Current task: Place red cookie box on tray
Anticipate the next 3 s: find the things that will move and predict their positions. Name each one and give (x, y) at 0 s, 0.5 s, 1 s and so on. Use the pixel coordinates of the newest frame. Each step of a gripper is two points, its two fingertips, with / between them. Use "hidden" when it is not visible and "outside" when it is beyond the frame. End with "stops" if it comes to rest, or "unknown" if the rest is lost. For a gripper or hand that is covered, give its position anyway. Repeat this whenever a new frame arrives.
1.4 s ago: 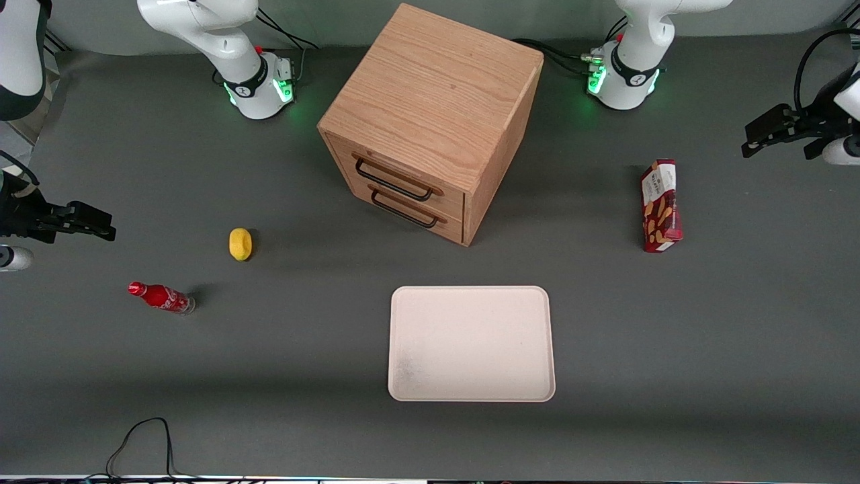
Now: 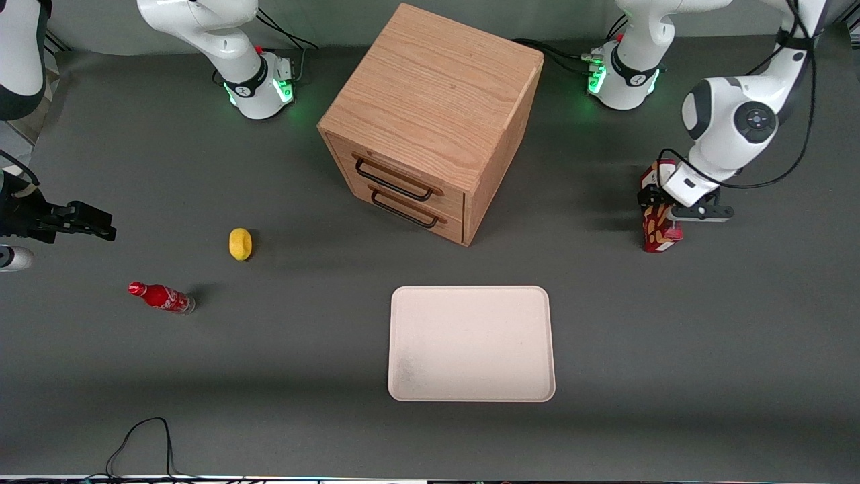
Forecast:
red cookie box: (660, 206) (667, 208) (673, 213) (652, 245) (549, 292) (530, 324) (527, 334)
right gripper: (646, 203)/(672, 206) (654, 207)/(679, 207) (660, 213)/(685, 210) (636, 248)/(668, 240) (534, 297)/(562, 294) (516, 327)/(542, 326) (515, 333)/(547, 334)

